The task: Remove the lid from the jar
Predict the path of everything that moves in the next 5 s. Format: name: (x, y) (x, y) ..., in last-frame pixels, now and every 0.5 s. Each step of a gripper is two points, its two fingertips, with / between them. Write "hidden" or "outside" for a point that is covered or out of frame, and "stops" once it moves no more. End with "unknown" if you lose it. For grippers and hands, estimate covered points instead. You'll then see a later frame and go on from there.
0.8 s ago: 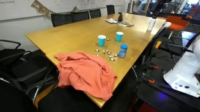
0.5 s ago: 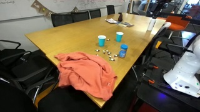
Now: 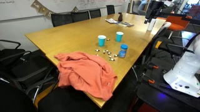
gripper: (148, 23)/(145, 24) (138, 30)/(134, 31) (133, 34)/(128, 37) (131, 38)/(127, 41) (129, 40)/(125, 43) (128, 42)/(125, 46) (127, 43)/(123, 47) (126, 44)/(122, 48) (126, 45)/(123, 48) (125, 45)/(122, 48) (125, 41)/(121, 44)

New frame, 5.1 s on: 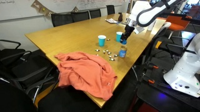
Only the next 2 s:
blue jar lid: (123, 42) (126, 36) (128, 38) (127, 42) (127, 45)
gripper: (125, 40)/(121, 43) (128, 35)/(124, 36) (131, 37)/(126, 38) (130, 42)/(125, 43) (130, 43)/(124, 44)

